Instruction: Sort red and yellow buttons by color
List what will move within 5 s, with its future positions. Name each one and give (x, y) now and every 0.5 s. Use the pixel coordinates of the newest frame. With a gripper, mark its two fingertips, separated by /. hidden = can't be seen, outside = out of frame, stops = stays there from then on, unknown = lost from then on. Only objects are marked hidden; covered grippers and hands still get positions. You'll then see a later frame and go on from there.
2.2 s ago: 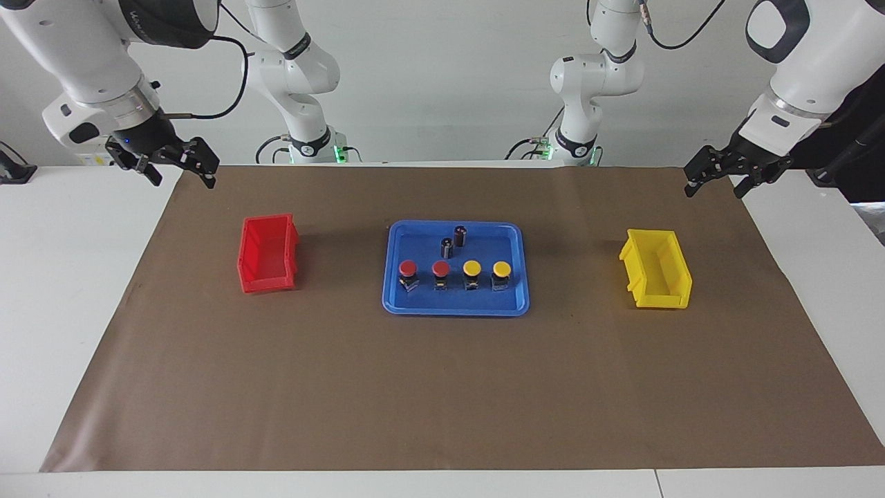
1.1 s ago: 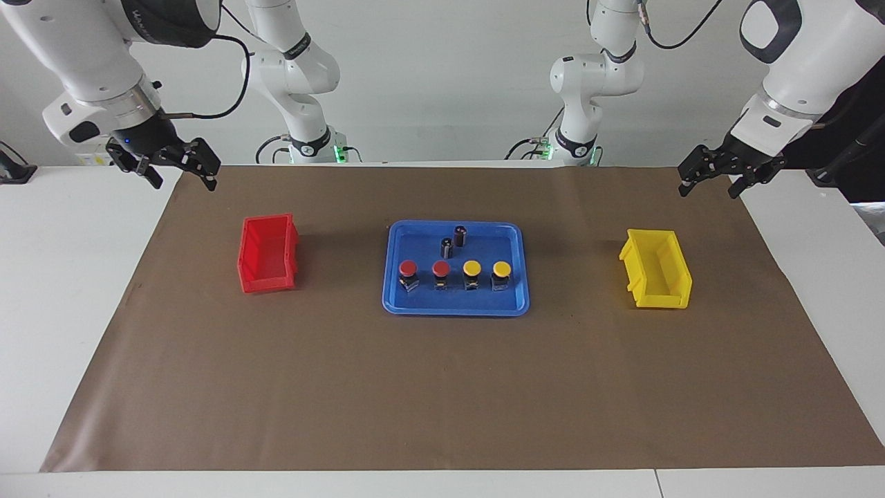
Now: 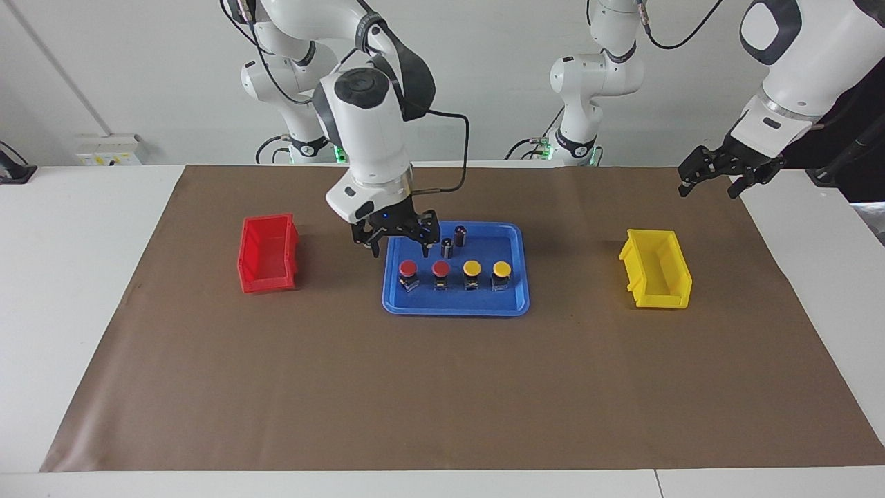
red push button: (408, 274) (408, 274) (408, 274) (408, 274) (408, 274) (409, 274) (387, 270) (317, 251) (255, 232) (260, 237) (266, 238)
robot's left gripper: (685, 193)/(731, 194) (681, 197)/(726, 198) (612, 217)/(655, 215) (546, 241)/(586, 235) (515, 254)/(553, 248) (506, 259)/(543, 253) (502, 264)/(538, 257) (491, 262)/(527, 257) (492, 267)/(527, 261) (491, 273)/(518, 267) (488, 274)/(515, 268)
robot's right gripper: (378, 255)/(423, 256) (382, 257)/(421, 257) (388, 270)/(420, 270) (393, 275)/(421, 275) (393, 275)/(418, 274) (396, 275)/(417, 274) (397, 270)/(414, 269) (290, 246)/(309, 244) (242, 226)/(260, 223) (251, 234)/(268, 232) (260, 238)/(276, 236)

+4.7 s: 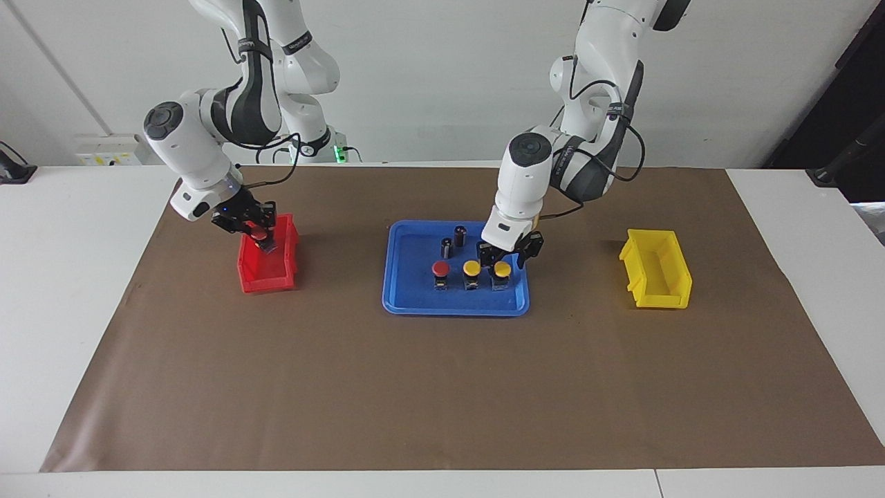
red push button: (440, 274) (440, 274) (440, 274) (440, 274) (440, 274) (440, 274) (440, 274) (440, 274) (440, 274) (440, 274) (412, 269)
yellow push button: (501, 274) (501, 274) (501, 275) (523, 264) (598, 254) (652, 249) (666, 249) (657, 253) stops
robot's left gripper: (491, 273)/(518, 268) (488, 274)/(514, 268) (493, 275)/(509, 271) (507, 267)/(524, 263) (589, 254)/(607, 251) (670, 239)/(689, 238) (667, 243)/(684, 241) (654, 250)/(670, 249) stops
robot's right gripper: (255, 237)/(271, 235) (262, 238)/(277, 236) (260, 237)/(282, 234) (256, 236)/(279, 232) (268, 231)/(295, 226) (391, 253)/(426, 250) (422, 277)/(452, 274) (428, 275)/(456, 271) (427, 276)/(453, 274) (431, 276)/(448, 274) (411, 270)/(428, 269)

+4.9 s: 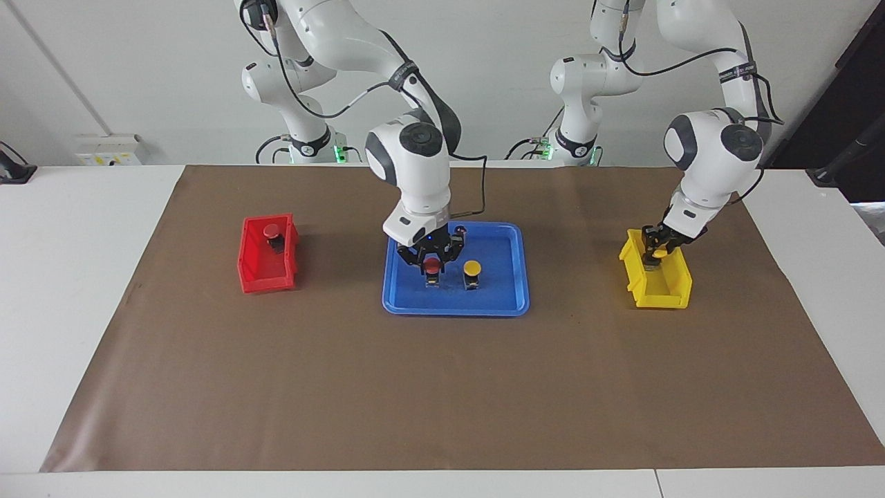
red push button: (431, 273) (323, 254) (252, 245) (257, 251) (262, 256) (267, 257) stops
yellow push button: (472, 274) (472, 274) (472, 274) (472, 274) (472, 274) (472, 274) (472, 274) (472, 274) (472, 275) (483, 274) (566, 266)
robot's left gripper: (650, 254)/(667, 252) (653, 251)/(678, 248) (609, 246)/(646, 238) (502, 245)/(539, 238) (467, 261)/(505, 256) (459, 269)/(496, 265) (453, 266)/(488, 262) (452, 271)/(485, 267) (458, 273)/(478, 271) (473, 272)/(489, 269) (559, 261)/(577, 258)
robot's right gripper: (423, 273)/(440, 271) (311, 253)/(330, 251) (240, 245)/(258, 242) (250, 255)/(268, 252) (252, 258)/(270, 255) (257, 258)/(274, 255) (259, 258)/(277, 255) (254, 259)/(279, 254) (235, 245)/(269, 239) (188, 195)/(237, 187) (160, 190)/(213, 187)

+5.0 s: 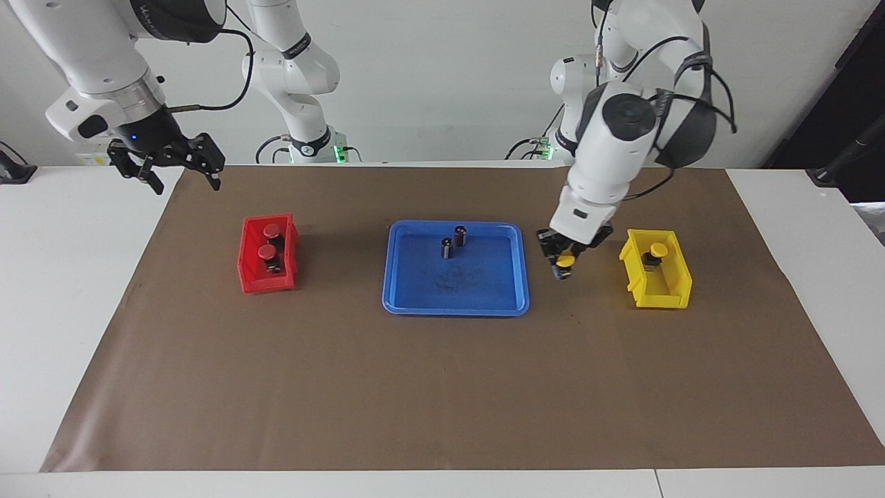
yellow push button: (563, 266) (649, 264) (674, 271) (668, 277) (667, 279) (666, 281) (664, 282) stops
robot's left gripper: (553, 262)/(571, 258) (660, 249)/(679, 248) (668, 268)/(684, 267) (662, 272)/(679, 270) (659, 275)/(675, 274) (661, 278)/(677, 277) (659, 279)/(675, 277) (656, 278)/(672, 277) stops

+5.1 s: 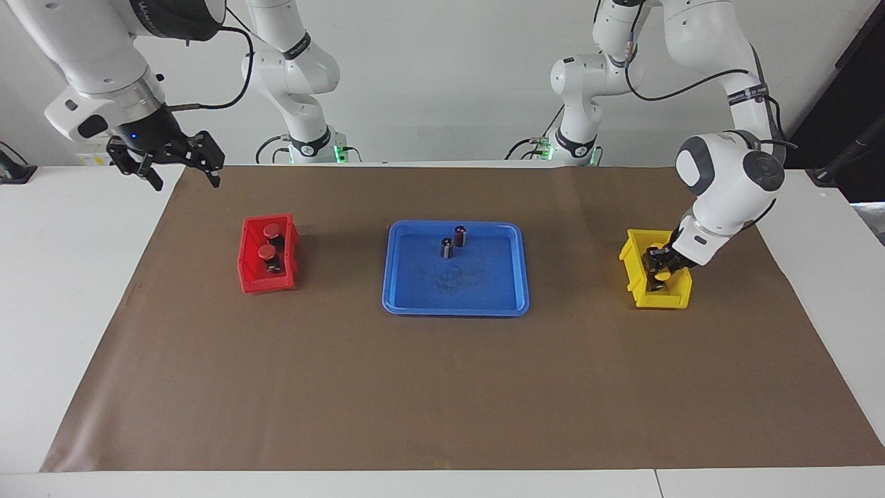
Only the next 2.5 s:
robot's left gripper: (652, 276)/(667, 275) (651, 276)/(669, 274) (652, 276)/(671, 275) (659, 273)/(680, 272) (675, 254)/(710, 252) (687, 218)/(729, 217)

